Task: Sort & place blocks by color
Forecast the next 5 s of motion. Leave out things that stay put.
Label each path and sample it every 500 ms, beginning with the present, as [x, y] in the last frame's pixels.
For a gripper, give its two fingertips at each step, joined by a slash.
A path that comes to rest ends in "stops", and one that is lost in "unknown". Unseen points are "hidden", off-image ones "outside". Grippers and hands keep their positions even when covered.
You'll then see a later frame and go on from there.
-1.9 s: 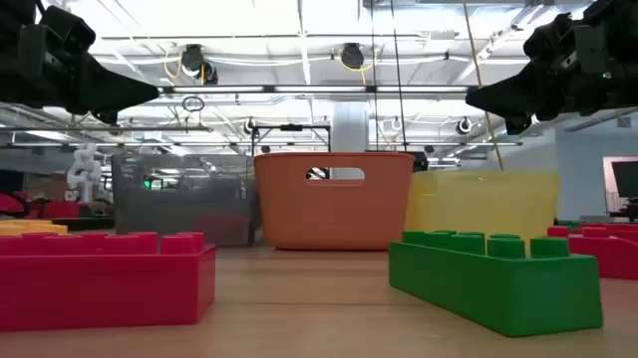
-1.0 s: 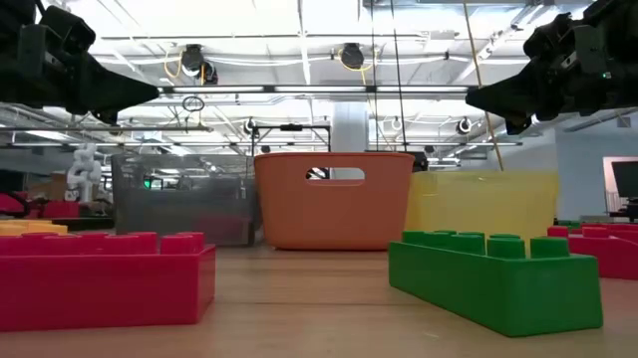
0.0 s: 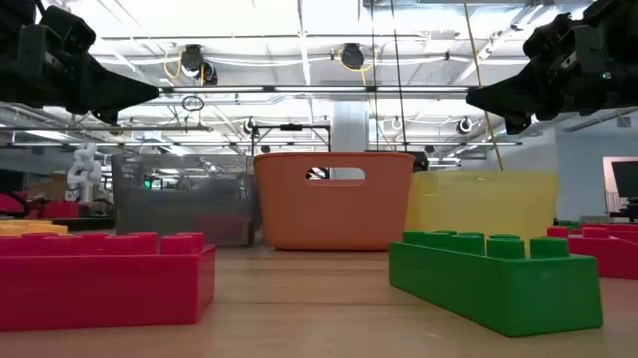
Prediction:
robot's left gripper: [157, 96]/[156, 94] [157, 96]/[156, 94] [157, 95]/[156, 94] [157, 96]/[156, 94] [157, 96]/[156, 94] [157, 96]/[156, 94] [159, 81]/[158, 78] [163, 91]/[163, 90] [161, 67]/[162, 66] [207, 98]/[209, 101] [219, 102]/[231, 106]
robot's right gripper: [467, 105]/[467, 107] [467, 105]/[467, 106] [467, 105]/[467, 106] [467, 105]/[467, 106] [466, 88]/[465, 90] [465, 83]/[465, 85] [463, 52]/[463, 53] [413, 62]/[423, 64] [401, 130]/[409, 130] [419, 164]/[424, 163] [426, 168]/[430, 166]

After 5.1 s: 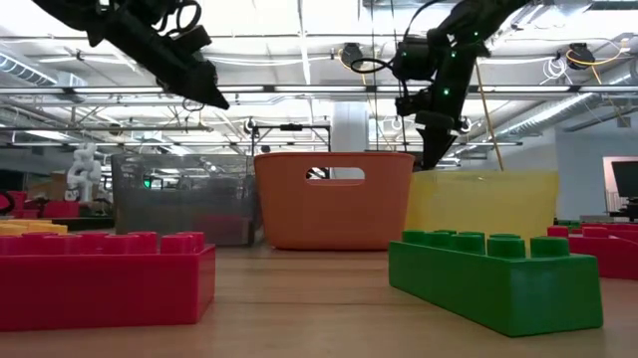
robot's left gripper: [217, 103]/[230, 107] [221, 112]/[233, 116] [221, 114]/[233, 117] [220, 116]/[231, 120] [218, 119]/[229, 123] stops
robot's right gripper: [427, 170]/[431, 168] [433, 184]/[435, 181] [463, 212]/[463, 208] [472, 215]/[466, 210] [478, 215]/[471, 210] [480, 231]/[473, 224] [471, 231]/[466, 226] [467, 229]/[466, 228] [468, 229]/[467, 229] [466, 231]/[460, 224] [460, 198]/[457, 193]

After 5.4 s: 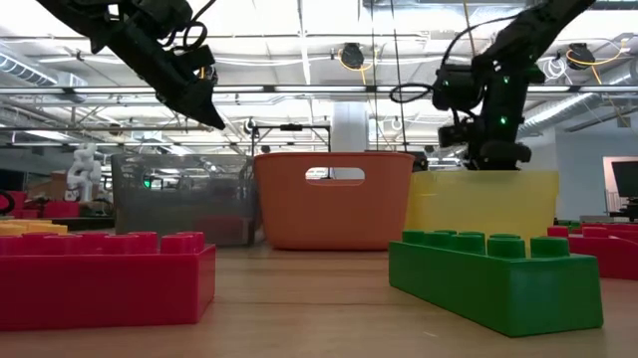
green toy block: hidden hidden hidden [387, 119] [372, 120] [405, 143] [428, 153] hidden hidden hidden hidden
robot's right gripper: [481, 209]/[474, 206] [484, 234]/[478, 228] [469, 209]/[468, 205] [391, 123]/[389, 125] [370, 121]/[368, 122] [413, 142]/[408, 144] [437, 164]/[431, 166] [432, 168]/[425, 169] [422, 166]/[419, 161] [452, 177]/[459, 167] [487, 207]/[501, 203]

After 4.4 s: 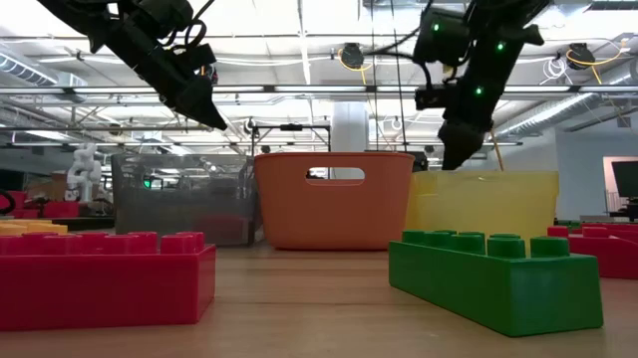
yellow-orange toy block: hidden hidden hidden hidden hidden [401, 120] [370, 120] [348, 134] hidden hidden hidden
robot's right gripper: [445, 173]/[449, 163] [482, 203]/[494, 200] [485, 217]/[503, 212] [490, 228]/[504, 225] [484, 228]/[490, 226] [413, 140]/[416, 143] [367, 108]/[368, 112] [354, 150]/[351, 150] [351, 151]/[348, 151] [353, 158]/[359, 154] [363, 158]/[372, 156]

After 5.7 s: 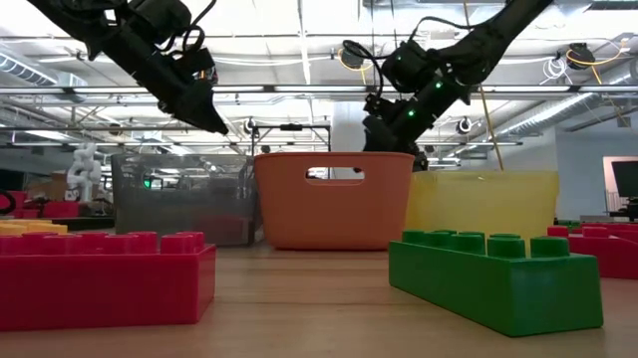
green toy block: [586, 235] [586, 235] [586, 235] [586, 235] [586, 235] [586, 235] [586, 235] [586, 235] [586, 235] [586, 235] [578, 225]
robot's right gripper: [355, 172]/[366, 174] [340, 191]/[352, 189] [344, 202]/[355, 200] [345, 205]/[349, 203] [347, 180]/[347, 180] [365, 168]/[372, 170] [404, 158]/[411, 162] [490, 146]/[487, 153] [562, 163]/[554, 167] [597, 201]/[578, 194] [602, 242]/[581, 231]

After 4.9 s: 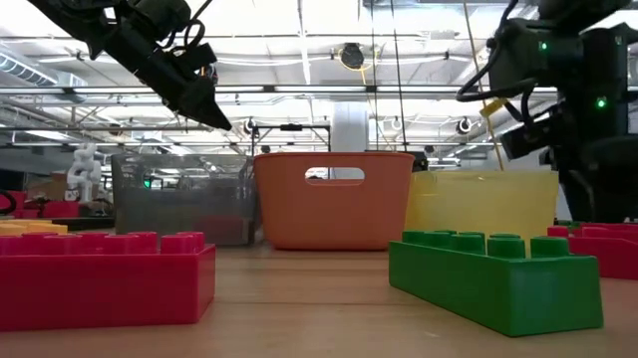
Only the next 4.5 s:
green toy block: [586, 235] [545, 184] [504, 134] hidden hidden hidden hidden hidden hidden hidden
robot's left gripper: [223, 126]/[232, 129] [223, 126]/[232, 129] [224, 123]/[234, 125] [226, 120]/[238, 119] [223, 128]/[234, 127] [224, 127]/[236, 124] [230, 134]/[239, 123] [229, 126]/[236, 124] [232, 157]/[230, 158] [255, 171]/[253, 172]
robot's right gripper: [604, 234]/[583, 224] [588, 240]/[579, 235] [501, 141]/[499, 140] [451, 143]/[450, 144] [429, 148]/[428, 152] [396, 121]/[408, 115] [357, 80]/[367, 90] [350, 53]/[354, 66] [355, 73]/[363, 71] [367, 84]/[379, 76]

